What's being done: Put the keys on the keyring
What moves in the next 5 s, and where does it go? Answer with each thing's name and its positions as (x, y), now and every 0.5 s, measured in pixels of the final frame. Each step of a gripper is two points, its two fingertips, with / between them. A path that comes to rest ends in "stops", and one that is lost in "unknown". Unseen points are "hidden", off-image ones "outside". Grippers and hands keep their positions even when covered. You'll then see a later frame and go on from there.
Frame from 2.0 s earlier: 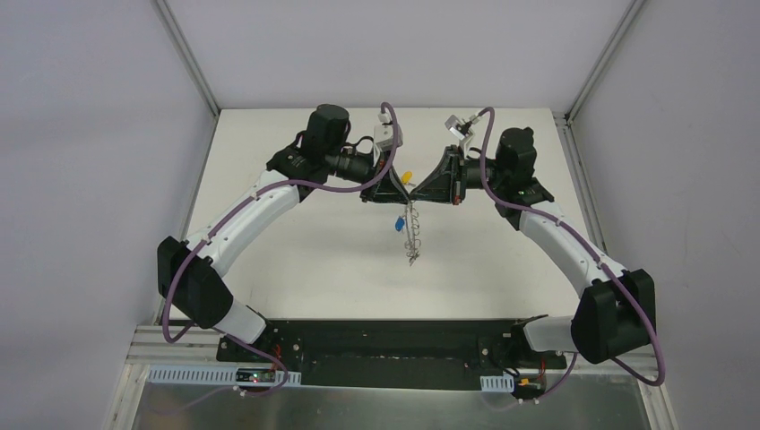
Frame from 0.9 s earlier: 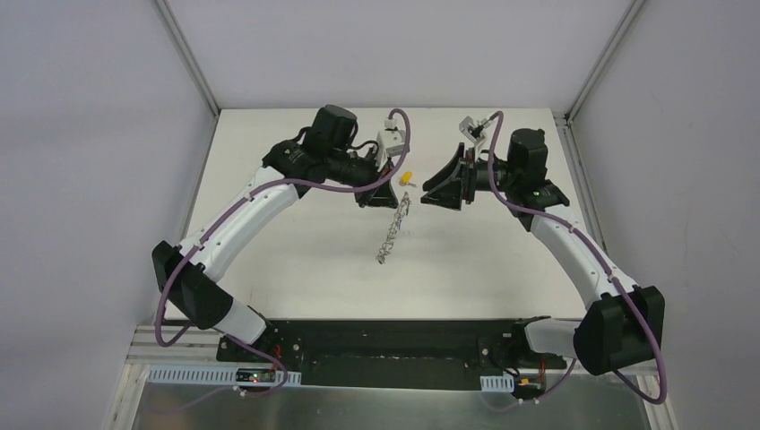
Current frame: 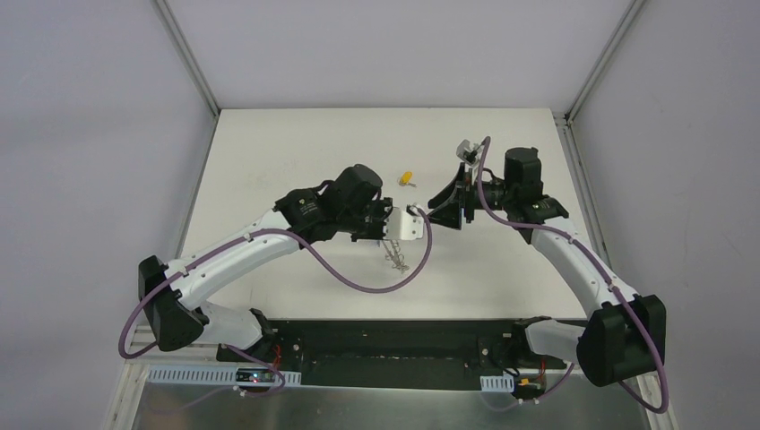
large metal keyring with small rings: (393, 245) (381, 242) (399, 248) (408, 250) (405, 245) (409, 247) (409, 245) (407, 241) (395, 241) (375, 242) (362, 248)
key with blue tag: (380, 242) hidden hidden (389, 247) (386, 235) (396, 235) (399, 230) (399, 226) (389, 229) (363, 232) (350, 240)
key with black tag: (403, 267) (370, 266) (401, 280) (417, 285) (410, 276) (411, 279) (408, 276) (404, 272) (394, 276) (378, 276) (369, 280)
robot's left gripper: (383, 221)/(383, 224) (382, 224)/(381, 227) (400, 226)/(400, 229) (408, 226)/(409, 228) (407, 223)/(408, 225) (408, 224)/(409, 226) (409, 214)/(410, 217) (410, 210)/(410, 212) (395, 211)/(396, 213) (373, 215)/(374, 217) (360, 225)/(361, 227)
robot's right gripper: (424, 217)/(428, 204) (420, 222)/(423, 209) (418, 214)/(419, 201) (416, 216)/(416, 205) (410, 228)/(410, 218) (408, 225)/(408, 225) (408, 215)/(408, 215) (409, 211)/(409, 211) (414, 208)/(416, 196) (406, 188)/(422, 172) (393, 184)/(409, 174)

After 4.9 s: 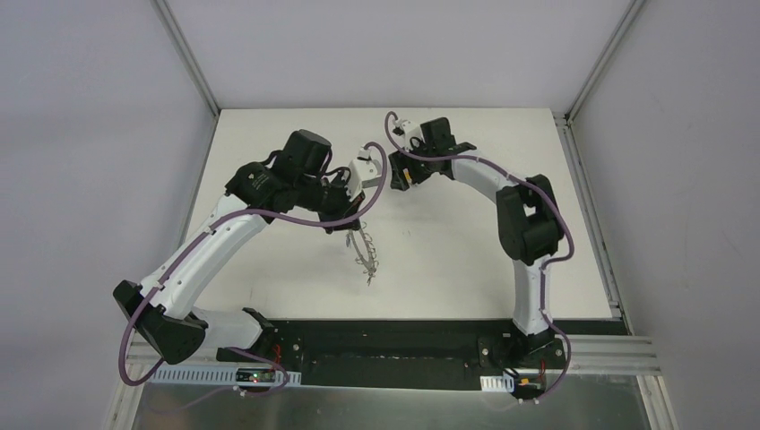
large metal keyring with small rings: (362, 247) (363, 253) (365, 254) (364, 254) (363, 255) (365, 251) (378, 243) (388, 238) (395, 234) stops
key with blue tag: (349, 239) (357, 246) (368, 251) (360, 250) (351, 247) (356, 245) (375, 233) (381, 228) stops
key with yellow tag: (407, 179) (407, 179) (407, 179) (405, 181) (404, 183) (406, 193) (414, 204) (410, 213) (401, 220) stops
key with black tag: (369, 279) (369, 286) (368, 290) (368, 289) (368, 288) (368, 286) (379, 277) (388, 272) (395, 269) stops
robot's left gripper: (361, 224)/(362, 226) (359, 230)/(359, 232) (359, 230)/(360, 233) (359, 230)/(360, 233) (359, 231)/(360, 233) (361, 225)/(362, 227) (374, 213)/(375, 215) (391, 211)/(392, 214) stops
robot's right gripper: (393, 185)/(410, 174) (392, 176)/(403, 168) (395, 181)/(403, 174) (397, 181)/(401, 178) (399, 180)/(400, 180) (406, 186)/(406, 186) (418, 187)/(418, 187) (407, 203)/(407, 203) (400, 206)/(400, 206) stops

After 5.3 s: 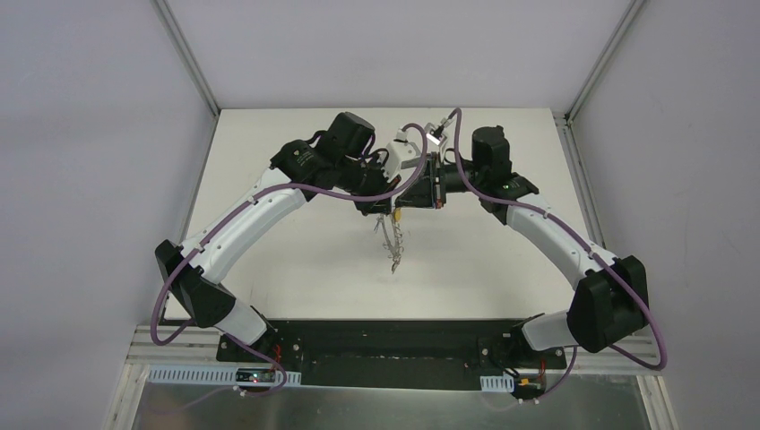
large metal keyring with small rings: (393, 234) (395, 237) (394, 237) (396, 240) (403, 238) (409, 235) (408, 233) (403, 236) (400, 241) stops
key with blue tag: (378, 225) (384, 229) (381, 227) (387, 231) (410, 230) (407, 223) (401, 221) (401, 228) (399, 231) (396, 232) (395, 227)
key with yellow tag: (398, 215) (397, 218) (398, 222) (401, 226) (410, 227) (416, 224) (414, 223) (409, 226) (406, 230) stops
key with black tag: (394, 267) (399, 269) (396, 269) (394, 276) (394, 273) (405, 266) (406, 263) (396, 270) (390, 279) (388, 282) (391, 273)
robot's left gripper: (391, 209)/(393, 211) (391, 208)/(392, 211) (390, 208)/(391, 210) (395, 210)/(396, 212) (405, 210)/(405, 212) (410, 202)/(411, 204) (410, 201)/(411, 204) (403, 197)/(404, 215) (400, 206)/(400, 217) (402, 210)/(401, 217) (403, 213)/(403, 216)
robot's right gripper: (395, 203)/(395, 202) (395, 205)/(395, 205) (395, 207)/(395, 207) (404, 211)/(405, 203) (412, 209)/(412, 201) (411, 211)/(411, 205) (410, 208)/(411, 208) (400, 220)/(400, 220) stops

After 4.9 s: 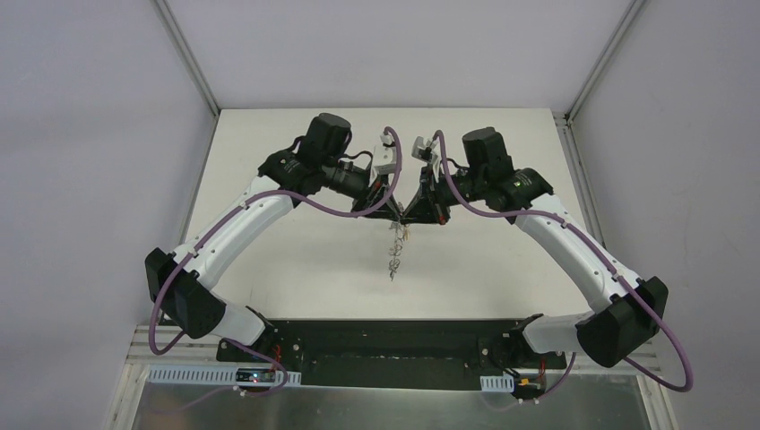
large metal keyring with small rings: (398, 240) (400, 239) (410, 238) (410, 225) (404, 227) (408, 226) (412, 228) (402, 234) (398, 241) stops
key with blue tag: (393, 226) (401, 232) (407, 223) (400, 210) (422, 211) (413, 213) (407, 215) (402, 222) (411, 229) (401, 231) (403, 231)
key with yellow tag: (406, 233) (410, 230) (418, 223) (416, 222) (417, 220) (416, 217) (417, 215) (411, 225) stops
key with black tag: (392, 273) (391, 275) (404, 273) (412, 255) (390, 257) (400, 257) (411, 262) (392, 268) (391, 273) stops
robot's left gripper: (403, 213)/(403, 217) (406, 208)/(406, 210) (413, 201)/(414, 202) (414, 190)/(414, 192) (414, 194)/(414, 195) (415, 191)/(415, 192) (415, 189)/(415, 190) (407, 187)/(407, 200) (403, 203)/(401, 217) (406, 207)/(405, 215) (406, 209)/(406, 211)
robot's right gripper: (400, 219)/(400, 219) (407, 215)/(408, 210) (412, 210)/(412, 208) (413, 211)/(414, 206) (417, 200)/(419, 193) (416, 203)/(417, 199) (414, 199)/(414, 199) (408, 210)/(408, 210) (405, 217)/(405, 217) stops

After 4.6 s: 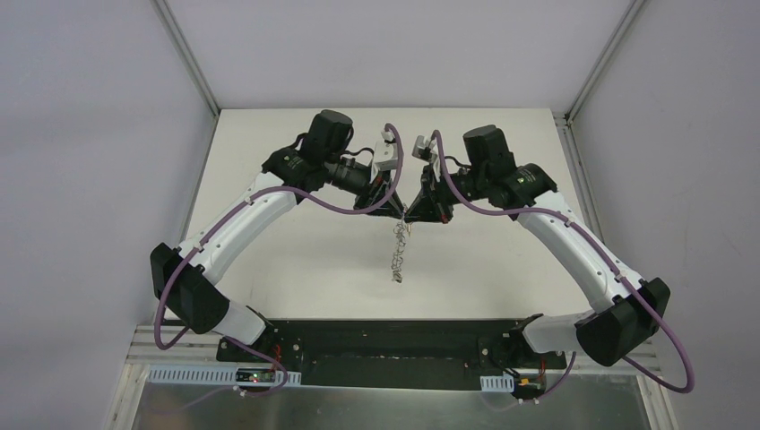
large metal keyring with small rings: (400, 246) (402, 242) (410, 225) (415, 216) (413, 219) (412, 222) (412, 228) (405, 226) (393, 239) (396, 243) (402, 245)
key with blue tag: (399, 232) (403, 231) (404, 215) (406, 205) (409, 207) (410, 211) (400, 219) (392, 216) (409, 232) stops
key with yellow tag: (407, 229) (410, 228) (417, 221) (421, 216) (421, 213) (420, 211) (421, 213) (422, 215) (418, 229) stops
key with black tag: (397, 278) (393, 274) (405, 259) (412, 251) (409, 255) (408, 258) (414, 262) (398, 262) (375, 268) (386, 268) (397, 280)
robot's left gripper: (406, 208)/(405, 214) (406, 209)/(406, 211) (415, 190)/(415, 191) (416, 185)/(416, 186) (415, 189)/(415, 191) (416, 187)/(415, 189) (416, 187)/(415, 189) (415, 188)/(415, 191) (408, 195)/(407, 204) (408, 208)/(406, 218) (408, 210)/(408, 214)
robot's right gripper: (405, 218)/(405, 218) (405, 217)/(405, 217) (417, 210)/(419, 205) (418, 210)/(420, 204) (422, 204)/(424, 196) (418, 199)/(419, 194) (416, 198)/(416, 195) (416, 199)/(416, 198) (408, 216)/(408, 216) stops

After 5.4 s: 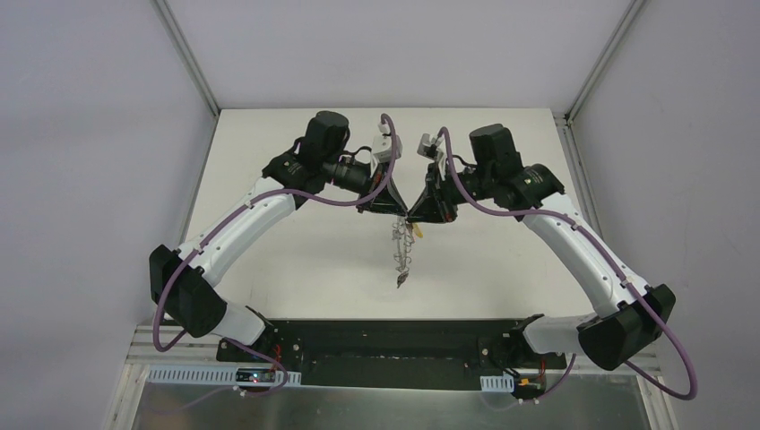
key with blue tag: (398, 232) (404, 227) (406, 226) (404, 227) (404, 227) (407, 225) (419, 232) (410, 220) (409, 225) (388, 243) (399, 241)
key with yellow tag: (417, 230) (413, 227) (413, 227) (412, 227) (412, 228) (409, 225) (415, 226) (416, 224) (414, 224) (402, 239) (404, 240)
key with black tag: (401, 279) (396, 271) (392, 266) (399, 274) (404, 276) (384, 268) (395, 272) (402, 266) (384, 265) (386, 286) (395, 278)

